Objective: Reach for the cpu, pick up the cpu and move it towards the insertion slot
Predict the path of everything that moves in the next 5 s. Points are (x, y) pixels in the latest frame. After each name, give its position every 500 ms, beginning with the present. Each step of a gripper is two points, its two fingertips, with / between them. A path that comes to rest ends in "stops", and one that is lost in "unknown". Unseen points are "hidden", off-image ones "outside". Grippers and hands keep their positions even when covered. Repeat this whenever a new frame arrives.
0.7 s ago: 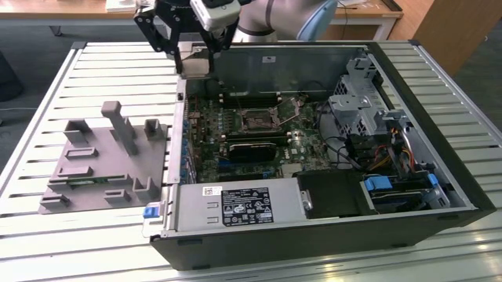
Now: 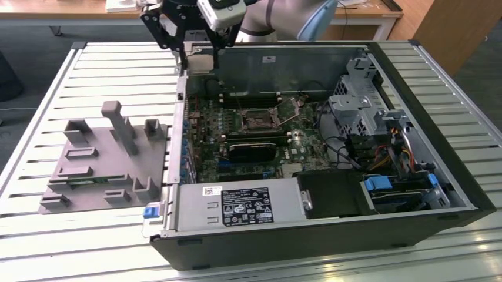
square silver CPU: (201, 63) (206, 63) (212, 63) (217, 64) (222, 64) (227, 63) (232, 62) (237, 61) (242, 60) (248, 59) (253, 59)
black two-finger gripper: (185, 67)/(217, 67) (191, 67)/(222, 66) (197, 67)/(228, 66) (202, 67)/(233, 67) (207, 67)/(238, 67) (213, 66)/(242, 66) (217, 65)/(247, 65) (222, 64)/(252, 64) (227, 64)/(257, 63) (233, 63)/(263, 62) (239, 62)/(268, 62)

